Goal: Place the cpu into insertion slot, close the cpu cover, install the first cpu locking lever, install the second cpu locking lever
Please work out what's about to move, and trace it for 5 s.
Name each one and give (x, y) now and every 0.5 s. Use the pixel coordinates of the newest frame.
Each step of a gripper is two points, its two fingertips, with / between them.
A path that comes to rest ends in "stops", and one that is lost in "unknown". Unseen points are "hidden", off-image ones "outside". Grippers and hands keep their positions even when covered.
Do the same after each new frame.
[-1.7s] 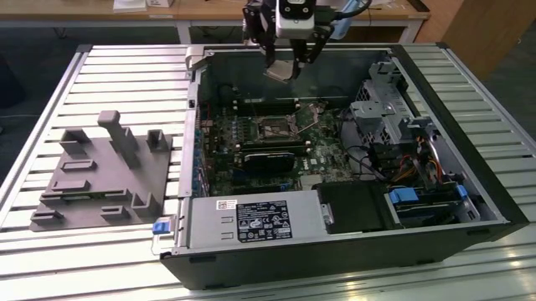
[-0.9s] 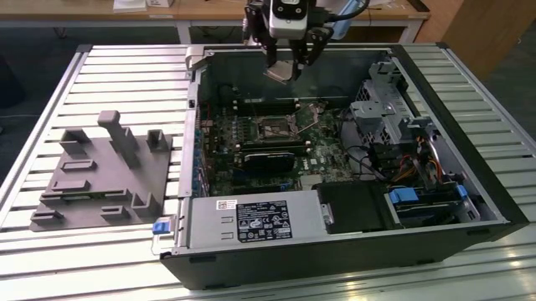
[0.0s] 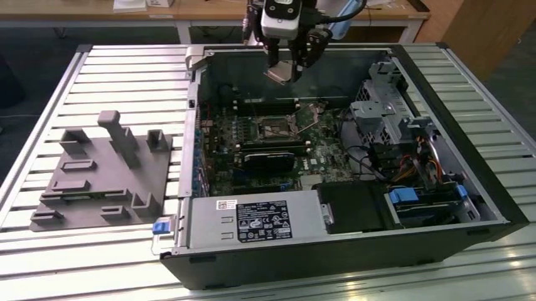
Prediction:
cpu with gray holder: (281, 73) (281, 73) (281, 74) (281, 74) (281, 74) (281, 75) (281, 76) (281, 78) (281, 80) (281, 82) (281, 84)
gripper: (293, 86)/(274, 75) (293, 87)/(275, 75) (293, 88)/(276, 75) (293, 89)/(276, 75) (292, 90)/(277, 76) (292, 91)/(279, 76) (291, 92)/(280, 76) (290, 93)/(281, 77) (290, 95)/(281, 79) (289, 98)/(281, 82) (289, 101)/(282, 85)

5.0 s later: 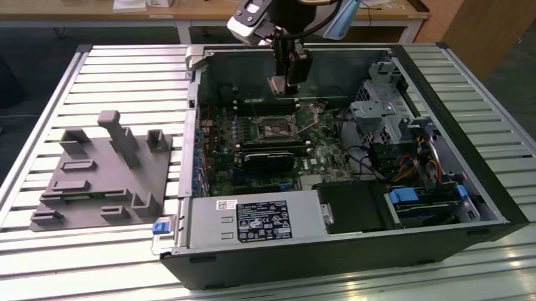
cpu with gray holder: (281, 84) (281, 87) (281, 89) (280, 91) (280, 93) (279, 96) (279, 98) (279, 99) stops
gripper: (289, 101)/(282, 85) (289, 103)/(282, 87) (288, 105)/(282, 89) (287, 107)/(282, 91) (286, 109)/(281, 93) (286, 111)/(281, 96) (285, 113)/(281, 97) (285, 114)/(280, 99) stops

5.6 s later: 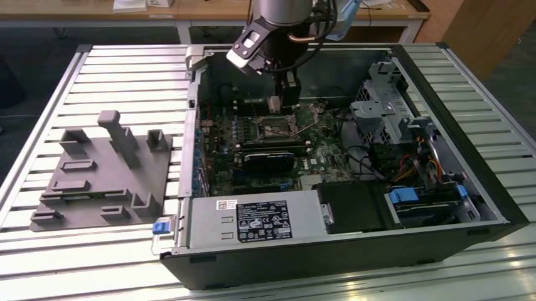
cpu with gray holder: (278, 104) (278, 105) (277, 106) (277, 106) (277, 107) (277, 108) (277, 108) (277, 110) (277, 111) (277, 113) (276, 116)
gripper: (284, 119)/(280, 103) (284, 120)/(280, 104) (284, 120)/(280, 105) (284, 121)/(280, 105) (284, 121)/(279, 106) (284, 122)/(279, 107) (284, 123)/(279, 108) (284, 124)/(280, 108) (283, 125)/(280, 110) (282, 127)/(279, 112) (282, 130)/(279, 114)

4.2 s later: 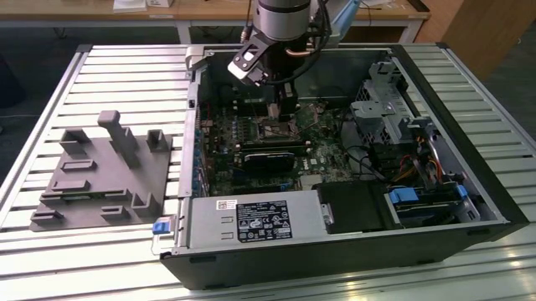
cpu with gray holder: (277, 111) (277, 114) (276, 117) (276, 119) stops

